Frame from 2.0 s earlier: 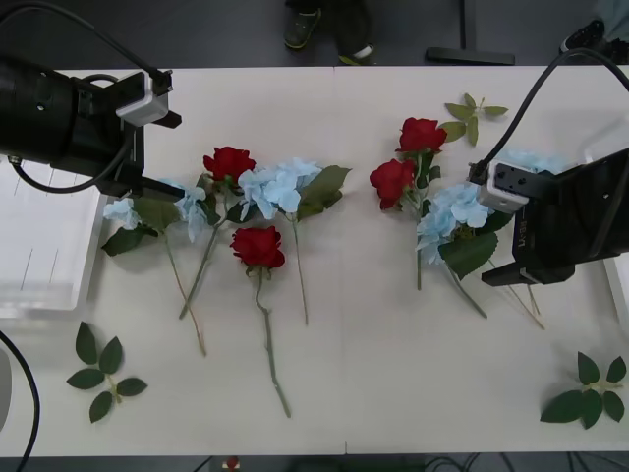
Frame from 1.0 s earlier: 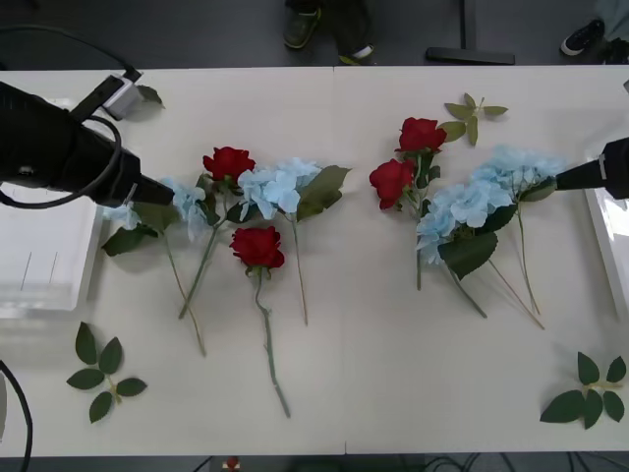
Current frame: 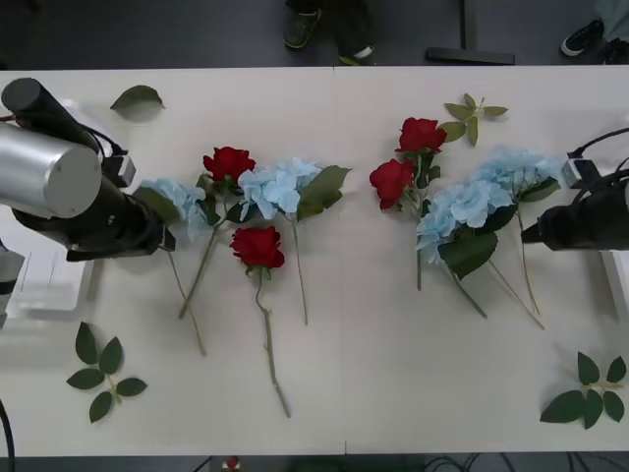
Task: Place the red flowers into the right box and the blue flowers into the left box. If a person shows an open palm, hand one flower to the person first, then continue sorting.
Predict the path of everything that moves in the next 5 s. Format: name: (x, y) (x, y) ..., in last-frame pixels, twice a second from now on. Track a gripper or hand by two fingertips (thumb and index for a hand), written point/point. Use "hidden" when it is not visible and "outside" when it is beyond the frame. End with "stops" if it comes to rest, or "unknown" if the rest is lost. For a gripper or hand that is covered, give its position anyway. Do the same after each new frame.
blue hydrangea flower: (161, 236) (161, 236) (161, 236) (160, 237) (157, 240) (157, 240) (158, 241) (158, 241) (158, 241) (156, 237) (132, 192)
blue hydrangea flower: (519, 202) (519, 202) (519, 202) (523, 200) (540, 191) (565, 155) (527, 134) (490, 113) (446, 98) (379, 107) (344, 118)
robot's left gripper: (168, 244)/(110, 247) (174, 249)/(119, 260) (181, 255)/(127, 266) (172, 258)/(137, 265) (155, 262)/(155, 262) (170, 258)/(138, 265) (191, 262)/(139, 276) (187, 261)/(135, 276) (178, 272)/(144, 280) (160, 273)/(160, 273) (145, 232)/(144, 232)
robot's right gripper: (529, 237)/(580, 236) (501, 239)/(548, 241) (510, 238)/(533, 238) (522, 235)/(523, 235) (540, 232)/(540, 232) (596, 190)/(597, 190) (621, 144)/(621, 144) (535, 137)/(535, 137) (453, 153)/(454, 152) (393, 157)/(393, 157) (360, 173)/(360, 172)

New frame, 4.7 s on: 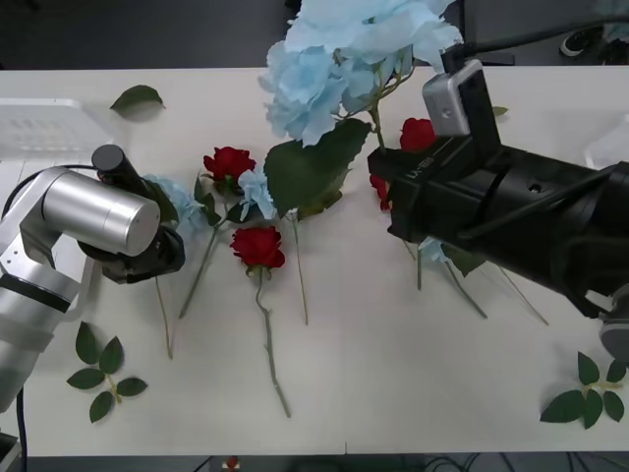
blue hydrangea flower: (155, 236) (116, 162) (26, 132) (3, 151) (19, 171) (31, 181) stops
blue hydrangea flower: (352, 111) (339, 123) (328, 120) (306, 116) stops
robot's left gripper: (160, 268)/(160, 269) (126, 201)/(125, 201) outside outside outside outside (46, 187)/outside (111, 189)/(98, 156) (168, 229)/(172, 197) (218, 239)/(229, 222) (274, 259)/(278, 239)
robot's right gripper: (374, 154)/(374, 154) (361, 170)/(361, 170) (338, 187)/(338, 187) (313, 181)/(313, 180) (313, 174)/(314, 173) stops

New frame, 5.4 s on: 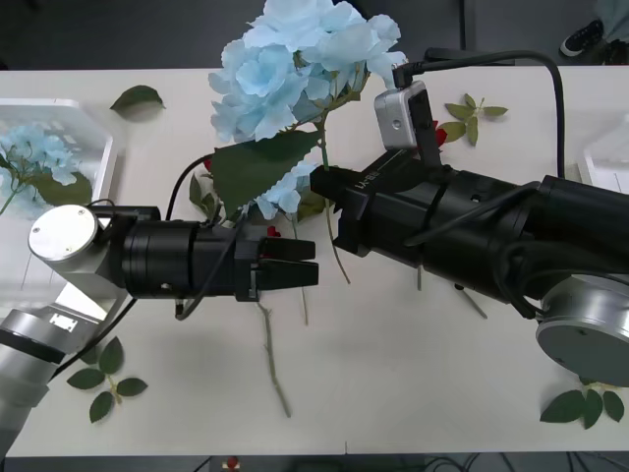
blue hydrangea flower: (302, 114) (302, 114) (302, 114) (303, 113) (302, 108) (285, 104) (196, 89) (72, 98) (18, 131) (13, 159) (17, 178)
robot's left gripper: (314, 272)/(313, 251) (366, 279)/(354, 253) (368, 259)/(368, 258) (368, 259)/(368, 258) (368, 259)/(368, 258) (364, 256)/(364, 256) (257, 223)/(257, 223) (86, 224)/(86, 223) outside outside outside
robot's right gripper: (313, 174)/(314, 173) (313, 174)/(314, 173) (313, 174)/(314, 173) (313, 174)/(314, 173) (288, 191)/(335, 159) (281, 203)/(334, 167) (335, 212)/(389, 192) (478, 256)/(541, 245) (518, 273)/(577, 248) (513, 274)/(564, 252) (496, 282)/(543, 263)

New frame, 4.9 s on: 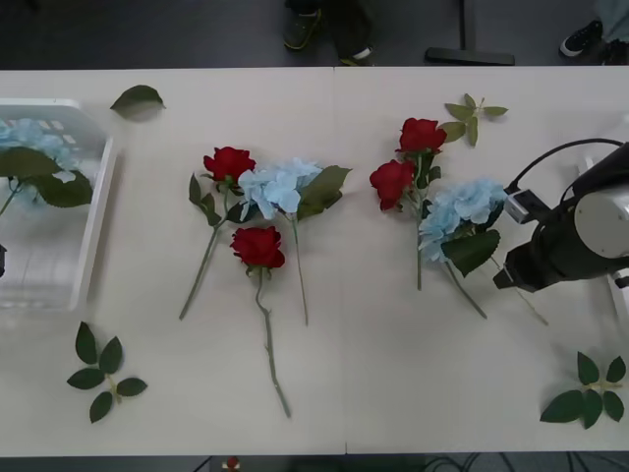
blue hydrangea flower: (472, 234) (472, 234) (472, 234) (472, 234) (478, 233) (495, 224) (508, 175) (505, 104) (477, 44) (438, 20) hidden
human hand: outside outside outside outside outside outside outside outside (244, 42)/(294, 81) (227, 94)/(311, 153) (241, 84)/(326, 143)
robot's left gripper: outside outside (18, 267)/outside (76, 214)/(16, 227) (185, 221)/(131, 231) (225, 222)/(170, 223) (219, 240)/(166, 237) (228, 252)/(176, 248) stops
robot's right gripper: (501, 281)/(549, 260) (476, 282)/(521, 266) (476, 279)/(521, 263) (490, 277)/(519, 267) (500, 274)/(501, 274) (512, 269)/(512, 269) (541, 242)/(541, 242) (534, 204)/(534, 204) (462, 52)/(462, 52) outside outside

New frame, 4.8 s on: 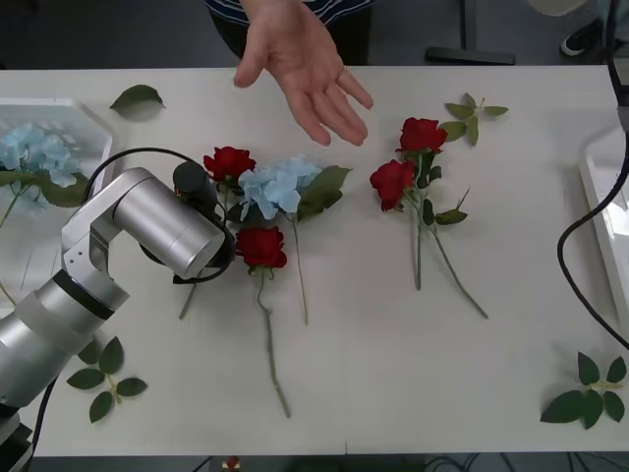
human hand: (241, 84)/(326, 143) outside outside outside outside outside outside outside (232, 136)/(305, 199) (234, 144)/(307, 206) (236, 151)/(309, 214)
robot's right gripper: outside outside outside outside outside outside (408, 123)/(469, 101) (437, 235)/(495, 226) (425, 252)/(479, 245) (431, 255)/(480, 244) (423, 256)/(469, 243)

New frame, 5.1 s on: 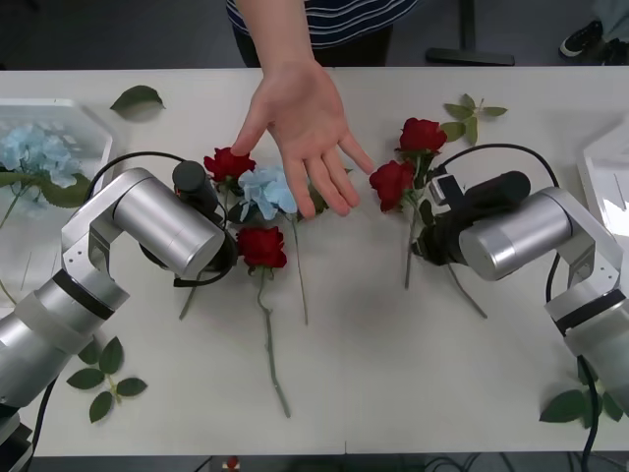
red rose: (420, 220) (439, 207) (458, 193) (477, 179) hidden hidden hidden (403, 5) hidden hidden hidden
red rose: (419, 181) (423, 183) (428, 185) stops
human hand: (237, 152)/(310, 215) (230, 141)/(303, 204) (222, 129)/(296, 192) (215, 117)/(289, 181) (289, 93)/(346, 128) (363, 69)/(404, 76) (407, 54)/(438, 44) outside outside outside outside
robot's right gripper: (417, 248)/(463, 235) (417, 237)/(431, 232) (433, 242)/(434, 242) (478, 207)/(479, 207) (513, 43)/(514, 43) outside outside outside outside outside outside

